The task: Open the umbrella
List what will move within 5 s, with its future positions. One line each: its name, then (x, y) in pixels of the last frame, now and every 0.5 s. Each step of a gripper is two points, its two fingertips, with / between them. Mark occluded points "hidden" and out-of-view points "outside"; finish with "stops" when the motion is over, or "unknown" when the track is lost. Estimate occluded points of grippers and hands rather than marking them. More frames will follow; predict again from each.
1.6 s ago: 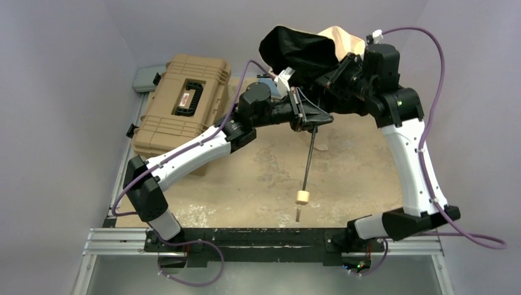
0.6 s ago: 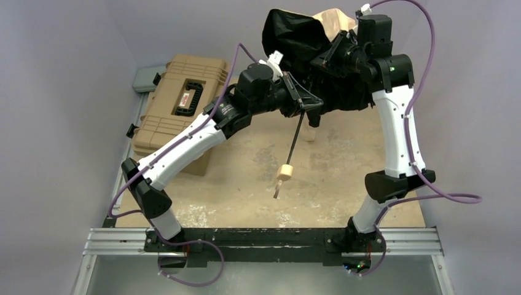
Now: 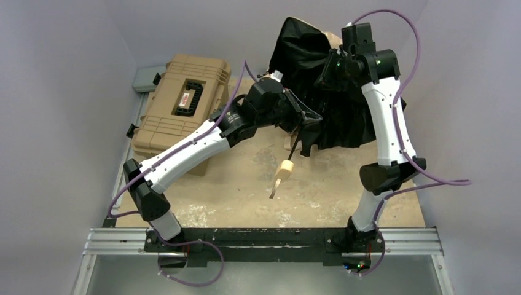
beige umbrella with black lining: (330, 94) (347, 98) (364, 102) (347, 91) (339, 85) (343, 84) (345, 83) (345, 81) (337, 78) (332, 70) (315, 53)
robot's left gripper: (321, 125)/(322, 124) (318, 157)/(319, 156) (321, 152)/(322, 151) (324, 135)/(325, 134) (325, 125)/(325, 124) (326, 124)/(326, 123) (328, 122)/(329, 121) (328, 119)/(329, 118) (329, 115)/(329, 114) (329, 110)/(329, 109) (315, 104)/(316, 103)
robot's right gripper: (320, 83)/(324, 85) (356, 40)/(363, 44) (350, 43)/(365, 50) (343, 49)/(366, 58) (360, 69)/(381, 80) (342, 92)/(353, 106) (341, 87)/(349, 102) (340, 81)/(344, 91) (328, 79)/(332, 88) (333, 65)/(335, 71) (324, 30)/(327, 35)

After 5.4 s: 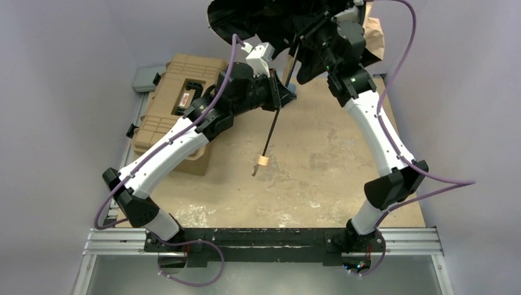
beige umbrella with black lining: (295, 39) (282, 26) (284, 20) (306, 29) (326, 38) (324, 46) (312, 64) (301, 59) (278, 56) (293, 61) (310, 67)
robot's left gripper: (295, 104)/(296, 105) (278, 119)/(279, 119) (282, 135)/(283, 136) (287, 160)/(296, 171) (298, 166)/(306, 176) (302, 177)/(302, 177) (302, 184)/(302, 184) (308, 174)/(309, 174) (306, 154)/(307, 154) (313, 145)/(313, 145) (326, 153)/(327, 152)
robot's right gripper: (302, 14)/(307, 18) outside outside (311, 17)/(314, 21) (323, 13)/(327, 18) (323, 19)/(328, 27) (321, 56)/(333, 75) (314, 75)/(317, 83) (353, 65)/(365, 89) (310, 102)/(314, 112) (309, 75)/(308, 88)

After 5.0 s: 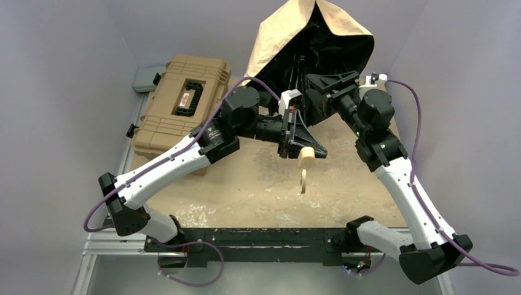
beige umbrella with black lining: (310, 67) (313, 64) (316, 65) (317, 65) (332, 47) (327, 24) (330, 25) (333, 34) (319, 20) (348, 46) (373, 34)
robot's left gripper: (326, 153)/(326, 152) (333, 151)/(334, 150) (335, 152)/(335, 151) (333, 157)/(333, 156) (330, 150)/(330, 150) (317, 141)/(317, 141) (301, 153)/(302, 153) (299, 158)/(300, 158) (311, 143)/(311, 143) (334, 158)/(334, 159) (324, 172)/(325, 172)
robot's right gripper: (308, 75)/(308, 89) (316, 61)/(315, 70) (309, 58)/(309, 65) (307, 58)/(307, 61) (329, 29)/(328, 32) outside outside (322, 1)/(322, 4) outside outside outside

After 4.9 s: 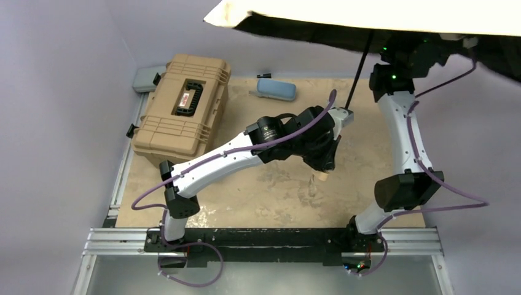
beige umbrella with black lining: (374, 29) (366, 54) (366, 70) (365, 75) (368, 76) (371, 74) (372, 74) (370, 66) (362, 43) (352, 27) (355, 35)
robot's left gripper: (330, 172)/(331, 173) (308, 185)/(309, 186) (311, 177)/(312, 178) (310, 181)/(310, 181) (309, 175)/(310, 175) (313, 175)/(313, 175) (315, 175)/(315, 174) (315, 172)/(315, 172) (310, 162)/(310, 163) (303, 153)/(303, 153) (294, 159)/(298, 161)
robot's right gripper: outside (394, 4)/(390, 10) (340, 60)/(337, 77) (344, 84)/(344, 97) (345, 90)/(346, 99) (342, 74)/(342, 82) (340, 77)/(340, 84) (336, 69)/(335, 73) (341, 16)/(340, 20) outside outside

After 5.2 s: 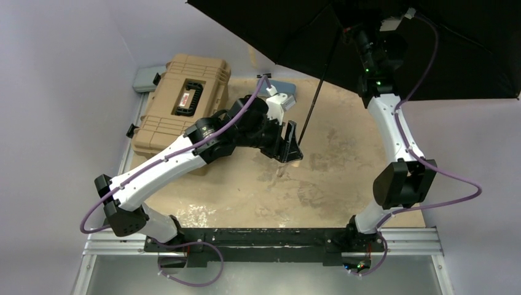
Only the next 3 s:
beige umbrella with black lining: (357, 39) (370, 37) (382, 35) (360, 52) (349, 116) (350, 132) (350, 132)
robot's left gripper: (288, 154)/(300, 162) (267, 143)/(291, 154) (213, 137)/(239, 148) (169, 115)/(203, 125) (148, 121)/(183, 124) (149, 126)/(183, 126) (147, 129)/(182, 128)
robot's right gripper: (336, 3)/(336, 5) outside outside (330, 21)/(332, 22) (328, 70)/(330, 69) (329, 80)/(331, 79) (329, 80)/(331, 79)

